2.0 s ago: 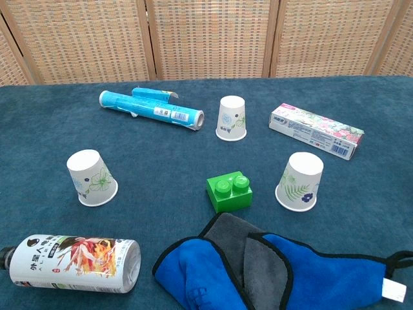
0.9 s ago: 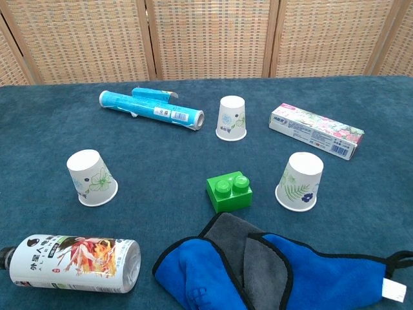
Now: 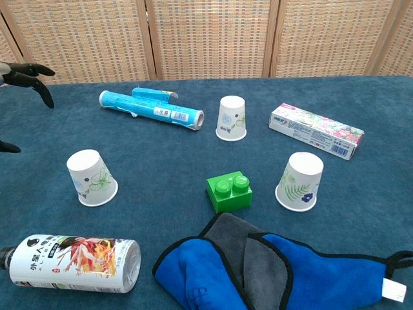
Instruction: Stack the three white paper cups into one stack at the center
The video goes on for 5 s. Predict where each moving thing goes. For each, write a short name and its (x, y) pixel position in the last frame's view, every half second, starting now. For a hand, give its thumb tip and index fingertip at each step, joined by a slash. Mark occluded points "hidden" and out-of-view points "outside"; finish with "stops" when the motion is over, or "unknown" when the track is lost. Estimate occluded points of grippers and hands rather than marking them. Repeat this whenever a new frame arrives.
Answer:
white paper cup with green flower print: (92, 179) (92, 179) (92, 179) (104, 161) (137, 114) (182, 83) (227, 77) (237, 86) (232, 98) (232, 115) (232, 115)
left robot hand: (19, 150)/(52, 107) (50, 170)/(83, 131) (70, 181)/(94, 149) (88, 164)/(104, 134) (122, 117)/(135, 86) (170, 87)/(179, 57) (216, 80)/(226, 52) (227, 88)/(238, 61) (224, 92)/(235, 62) (184, 91)/(195, 46) (82, 76)/(93, 8)

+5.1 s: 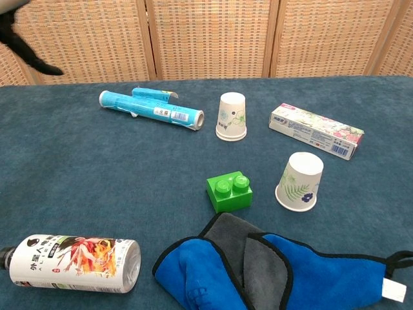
white paper cup with fern and blue flower print: (299, 182) (299, 182) (299, 182) (299, 182) (299, 182) (302, 187) (289, 152) (266, 108) (245, 94) (235, 90) (232, 100)
right robot hand: outside outside (393, 174)/(352, 114) (334, 182)/(299, 136) (332, 191)/(303, 152) (321, 192)/(303, 160) (308, 157)/(290, 124) (283, 113)/(269, 80) (259, 98)/(248, 68) (248, 94)/(237, 65) (246, 92)/(233, 62)

